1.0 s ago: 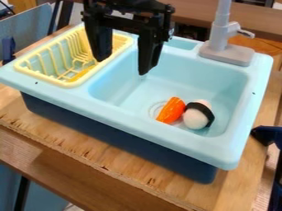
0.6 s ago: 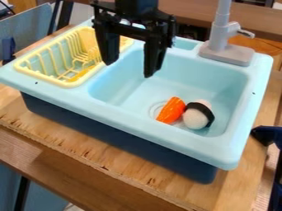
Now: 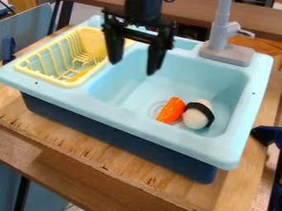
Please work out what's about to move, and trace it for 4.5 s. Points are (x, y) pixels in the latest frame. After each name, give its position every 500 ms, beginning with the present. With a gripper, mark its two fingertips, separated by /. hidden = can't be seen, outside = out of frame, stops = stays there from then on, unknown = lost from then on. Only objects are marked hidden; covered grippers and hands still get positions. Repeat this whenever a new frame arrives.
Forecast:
orange toy carrot: (170, 111) (170, 111) (170, 111) (170, 111) (170, 111) (168, 111) (166, 90) (148, 83) (149, 92) (156, 99)
black robot gripper: (115, 63)/(151, 74) (131, 87)/(165, 99) (131, 100)/(163, 112) (138, 105)/(171, 117) (146, 111)/(174, 122) (153, 115)/(172, 124) (153, 96)/(174, 103) (136, 90)/(155, 95) (134, 96)/(156, 103) (134, 100)/(164, 110)

